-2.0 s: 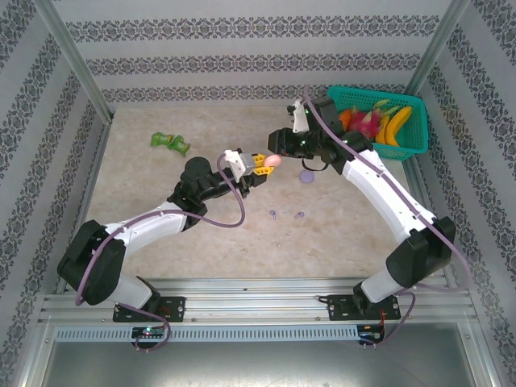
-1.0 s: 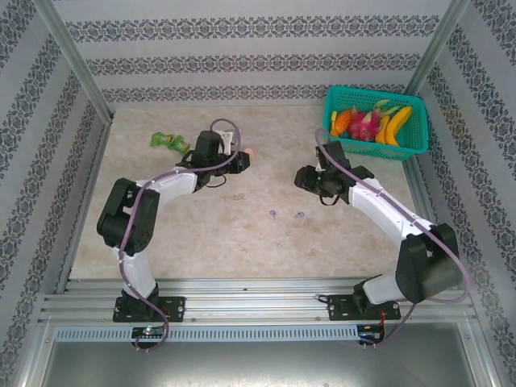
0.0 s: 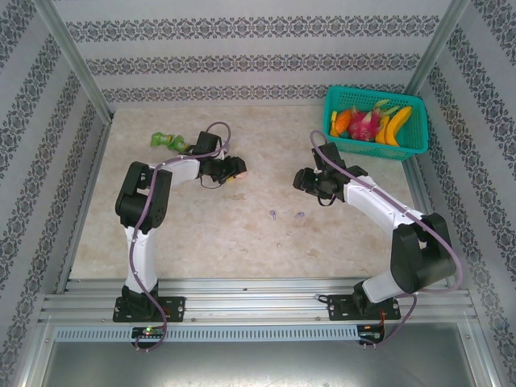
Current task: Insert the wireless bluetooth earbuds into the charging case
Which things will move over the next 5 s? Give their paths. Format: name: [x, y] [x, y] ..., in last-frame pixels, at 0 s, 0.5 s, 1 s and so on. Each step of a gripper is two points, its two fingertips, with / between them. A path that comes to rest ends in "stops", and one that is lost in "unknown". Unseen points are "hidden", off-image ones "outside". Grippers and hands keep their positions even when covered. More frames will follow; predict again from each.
purple charging case: hidden hidden hidden [306, 176] [306, 176] [301, 177] [285, 182] hidden [248, 218] hidden hidden
robot's left gripper: [235, 177]/[245, 171] [216, 171]/[237, 162] [186, 155]/[211, 146] [178, 159]/[203, 148] [179, 161]/[204, 149] [181, 161]/[205, 149] [181, 163]/[205, 151] [173, 160]/[197, 147] [173, 168]/[196, 155] [176, 171]/[199, 158] [176, 173]/[199, 160]
robot's right gripper: [299, 183]/[312, 188] [300, 180]/[318, 185] [303, 175]/[323, 181] [299, 167]/[318, 173] [299, 174]/[316, 178] [300, 176]/[312, 178] [259, 186]/[271, 183] [236, 214]/[247, 208] [236, 217]/[253, 210] [239, 212]/[259, 212] [226, 224]/[245, 227]

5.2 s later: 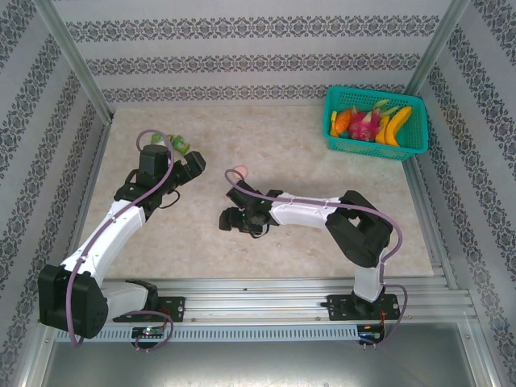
purple charging case: hidden hidden hidden [244, 213] [244, 213] [244, 213] [244, 213] [244, 213] [246, 203] [257, 169] [254, 166]
robot's left gripper: [176, 174]/[200, 161] [176, 174]/[200, 161] [176, 174]/[200, 161] [176, 177]/[199, 163] [169, 180]/[193, 167] [169, 182]/[193, 169] [169, 182]/[193, 169] [169, 182]/[193, 169] [174, 187]/[198, 174] [203, 189]/[221, 182] [230, 176]/[243, 174]
robot's right gripper: [225, 226]/[244, 229] [229, 222]/[248, 226] [234, 215]/[252, 219] [233, 203]/[253, 204] [234, 209]/[254, 203] [235, 213]/[254, 208] [237, 212]/[255, 209] [238, 213]/[252, 210] [242, 203]/[254, 202] [255, 163]/[266, 169] [250, 159]/[257, 169]

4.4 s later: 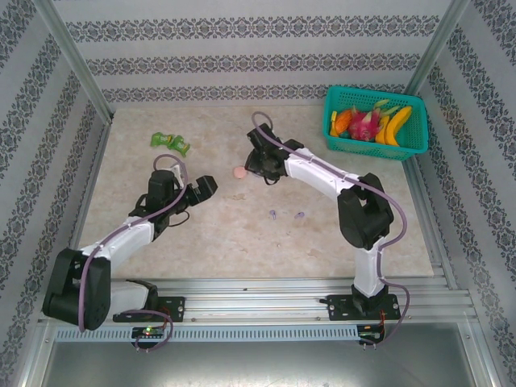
purple charging case: [257, 170] [254, 166] [253, 166] hidden hidden hidden [248, 155] [254, 157] stops
robot's left gripper: [196, 192]/[215, 183] [225, 180]/[239, 177] [239, 170]/[249, 167] [247, 167]/[255, 165] [248, 165]/[254, 164] [250, 164]/[253, 164] [248, 160]/[251, 160] [254, 157]/[255, 157] [254, 164]/[256, 164] [253, 162]/[255, 162] [253, 159]/[254, 160]
robot's right gripper: [252, 167]/[264, 171] [251, 159]/[259, 168] [250, 156]/[256, 167] [249, 156]/[255, 167] [249, 156]/[255, 167] [249, 156]/[255, 167] [264, 138]/[274, 154] [270, 165]/[283, 170] [262, 162]/[274, 165] [264, 159]/[275, 163] [270, 162]/[280, 166]

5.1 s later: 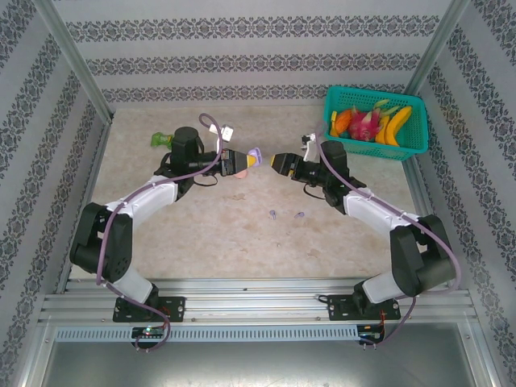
purple charging case: [254, 157] [255, 157] [255, 157] [256, 156] [258, 157] [260, 157] [265, 163] [260, 175] [259, 178] [258, 178] [255, 175]
robot's left gripper: [253, 160]/[255, 160] [255, 162]/[256, 162] [257, 160]/[258, 161] [256, 159]/[257, 159] [255, 158]/[258, 159] [251, 153]/[261, 157] [249, 140]/[262, 149] [250, 169]/[258, 173] [253, 175]/[259, 176] [255, 178]/[258, 179] [256, 180]/[259, 180]
robot's right gripper: [271, 160]/[280, 164] [266, 158]/[273, 161] [262, 161]/[268, 163] [261, 158]/[264, 159] [260, 159]/[261, 159] [266, 161]/[266, 161] [272, 164]/[272, 164] [267, 174]/[267, 174] stops

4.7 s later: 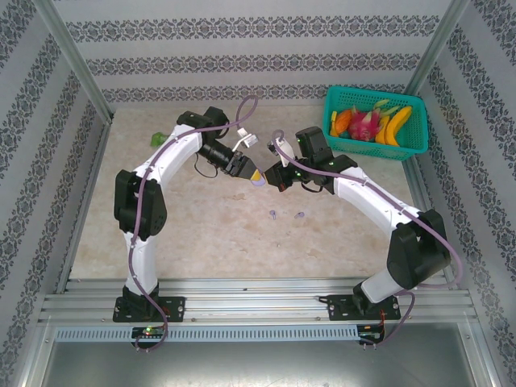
purple charging case: [257, 178] [253, 173] [249, 167] [244, 161] [237, 158] [237, 156] [233, 153] [232, 153] [231, 153] [231, 153] [236, 154]
robot's left gripper: [255, 179]/[259, 180] [257, 180]/[258, 180] [254, 185]/[256, 185] [244, 167]/[247, 168] [239, 162]/[242, 165] [238, 160]/[241, 163] [233, 158]/[237, 161] stops
robot's right gripper: [264, 176]/[264, 176] [265, 176]/[265, 176] [275, 175]/[287, 169] [284, 198]/[298, 197] [273, 217]/[286, 215] [269, 211]/[281, 209] [268, 213]/[279, 211] [269, 214]/[277, 212] [269, 214]/[276, 213] [270, 212]/[275, 211] [280, 201]/[285, 201]

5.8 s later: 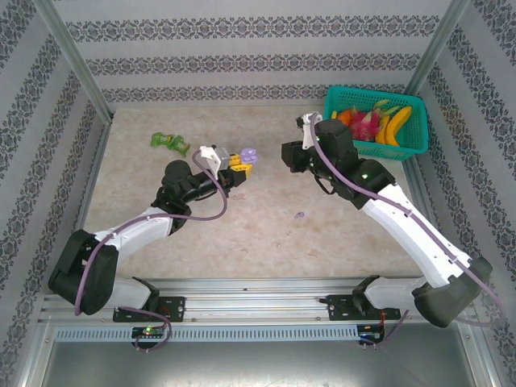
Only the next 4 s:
purple charging case: [248, 156] [263, 154] [268, 146] [268, 146] stops
robot's left gripper: [248, 161]/[251, 165] [262, 158]/[265, 163] [268, 150]/[271, 155] [269, 150]/[272, 155] [271, 152]/[274, 157] [271, 152]/[274, 157] [271, 152]/[274, 157] [272, 152]/[275, 157] [268, 156]/[271, 161]
robot's right gripper: [285, 148]/[290, 147] [277, 141]/[282, 140] [273, 144]/[278, 142] [273, 144]/[277, 142] [271, 144]/[276, 143] [273, 146]/[277, 145] [268, 149]/[271, 148] [266, 151]/[278, 146] [302, 141]/[318, 141]

